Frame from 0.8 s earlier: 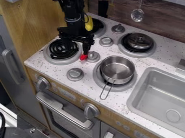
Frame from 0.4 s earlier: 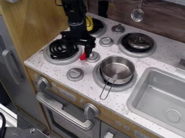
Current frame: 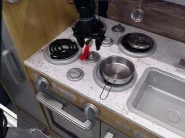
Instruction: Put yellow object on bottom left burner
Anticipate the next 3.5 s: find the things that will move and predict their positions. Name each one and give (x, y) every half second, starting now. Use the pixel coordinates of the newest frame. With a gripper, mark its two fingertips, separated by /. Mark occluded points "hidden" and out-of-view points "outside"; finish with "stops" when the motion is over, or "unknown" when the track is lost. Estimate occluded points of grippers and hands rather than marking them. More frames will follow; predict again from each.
yellow toy banana: hidden hidden (88, 23) (89, 24) (90, 24) (90, 25) (77, 24) (61, 33)
black robot gripper: (82, 47)/(98, 50) (83, 37)/(98, 37) (84, 31)/(97, 30) (82, 30)/(97, 30) (84, 30)/(96, 30) (85, 30)/(95, 31) (69, 32)/(81, 33) (57, 38)/(66, 41)

